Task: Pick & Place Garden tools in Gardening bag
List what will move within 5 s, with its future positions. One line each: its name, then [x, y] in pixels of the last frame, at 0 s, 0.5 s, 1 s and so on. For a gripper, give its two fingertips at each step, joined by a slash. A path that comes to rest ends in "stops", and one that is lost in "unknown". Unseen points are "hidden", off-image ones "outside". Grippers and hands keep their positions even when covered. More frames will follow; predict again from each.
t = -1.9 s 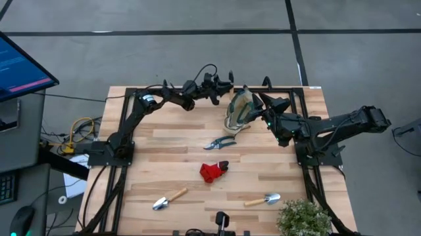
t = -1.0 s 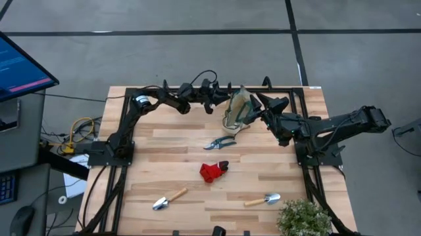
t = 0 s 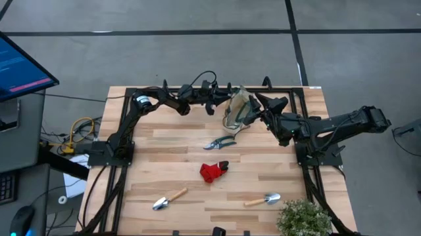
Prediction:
small wooden-handled garden tool: hidden hidden hidden hidden hidden [232, 113] [230, 114] [229, 114] [228, 114] [230, 111] [237, 106]
robot's left gripper: [233, 94]/[232, 96] [234, 96]/[233, 98] [235, 100]/[235, 103] [235, 105]/[233, 109] [236, 109]/[235, 112] [227, 100]/[227, 100] [216, 98]/[216, 98] [216, 103]/[216, 103] [216, 104]/[216, 104] [217, 104]/[217, 104] [214, 98]/[214, 98]
robot's right gripper: [250, 95]/[255, 93] [249, 96]/[254, 94] [248, 97]/[253, 94] [246, 98]/[251, 95] [246, 99]/[251, 96] [242, 109]/[249, 108] [241, 113]/[249, 113] [241, 111]/[248, 111] [239, 111]/[245, 110] [241, 111]/[242, 111] [242, 98]/[242, 98]

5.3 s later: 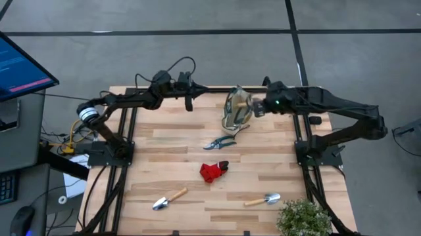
small wooden-handled garden tool: [244, 105] [253, 100] hidden hidden hidden hidden hidden hidden hidden hidden hidden
robot's left gripper: [208, 88]/[208, 88] [206, 84]/[206, 85] [206, 82]/[206, 83] [207, 82]/[207, 82] [207, 82]/[207, 82] [214, 92]/[214, 92] [224, 92]/[224, 92] stops
robot's right gripper: [261, 103]/[261, 103] [272, 102]/[272, 102] [287, 92]/[287, 92] [271, 94]/[271, 94] [270, 98]/[270, 98] [273, 99]/[273, 99] [268, 96]/[268, 96] [266, 95]/[266, 95] [267, 98]/[267, 98] [266, 98]/[266, 98] [262, 100]/[262, 100]

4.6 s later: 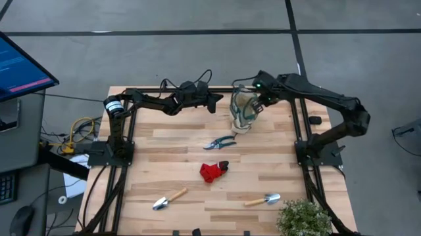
robot's left gripper: [226, 94]/[227, 94] [226, 93]/[226, 93] [213, 81]/[213, 81] [210, 80]/[210, 80] [210, 83]/[210, 84] [208, 84]/[209, 87] [194, 118]/[193, 121] [211, 153]/[211, 162] [221, 159]/[223, 168] [218, 170]/[219, 180] [219, 170]/[218, 184]
robot's right gripper: [265, 99]/[265, 99] [262, 100]/[262, 100] [257, 98]/[260, 96] [259, 98]/[259, 97] [257, 98]/[259, 97] [251, 94]/[258, 91] [265, 92]/[271, 89] [266, 106]/[274, 99] [266, 110]/[273, 103] stops

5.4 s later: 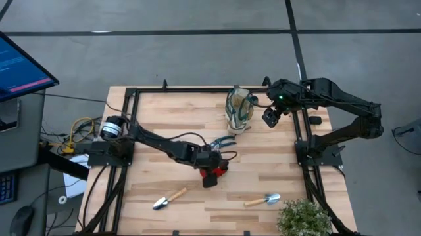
red and black gardening glove: [214, 171] [218, 156] [223, 128] [228, 86] [240, 88] [242, 91] [243, 95] [242, 99] [243, 103] [241, 106] [240, 110]
robot's left gripper: [220, 165]/[220, 179] [214, 169]/[215, 180] [222, 127]/[224, 130] [235, 87]/[237, 89] [245, 92]/[247, 93] [248, 87]/[250, 89] [249, 93]/[251, 95] [247, 96]/[250, 99] [244, 97]/[250, 104] stops
robot's right gripper: [265, 113]/[272, 106] [265, 113]/[272, 106] [268, 106]/[277, 99] [273, 99]/[282, 93] stops

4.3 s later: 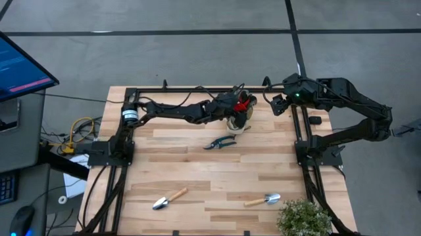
red and black gardening glove: [241, 105] [240, 109] [239, 112] [238, 115] stops
robot's left gripper: [244, 98]/[251, 107] [245, 99]/[252, 110] [229, 82]/[237, 95] [201, 103]/[207, 115] [214, 130]/[217, 141] [225, 127]/[227, 138] [222, 130]/[224, 141] [189, 144]/[191, 157] [169, 181]/[172, 193] [178, 185]/[179, 198] [182, 189]/[183, 202]
robot's right gripper: [274, 98]/[283, 93] [273, 99]/[282, 94] [273, 100]/[282, 94] [274, 101]/[283, 94] [274, 102]/[283, 95] [273, 102]/[282, 96] [273, 103]/[282, 96] [273, 103]/[282, 96] [269, 105]/[277, 99] [266, 108]/[274, 102] [266, 110]/[275, 104]

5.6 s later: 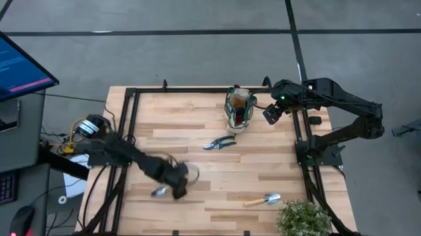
pointed trowel with wooden handle: [167, 186] [198, 126] [215, 99] [222, 92] [227, 93] [232, 96] [233, 102] [231, 105] [229, 108] stops
robot's left gripper: [185, 182]/[186, 184] [199, 110]/[200, 112] [215, 86]/[217, 88] [226, 80]/[228, 82] [231, 78]/[233, 80] [235, 85]/[236, 87] [238, 92]/[239, 94] [238, 94]/[240, 97] [234, 97]/[235, 99] [233, 96]/[235, 98] [235, 99]/[236, 102]

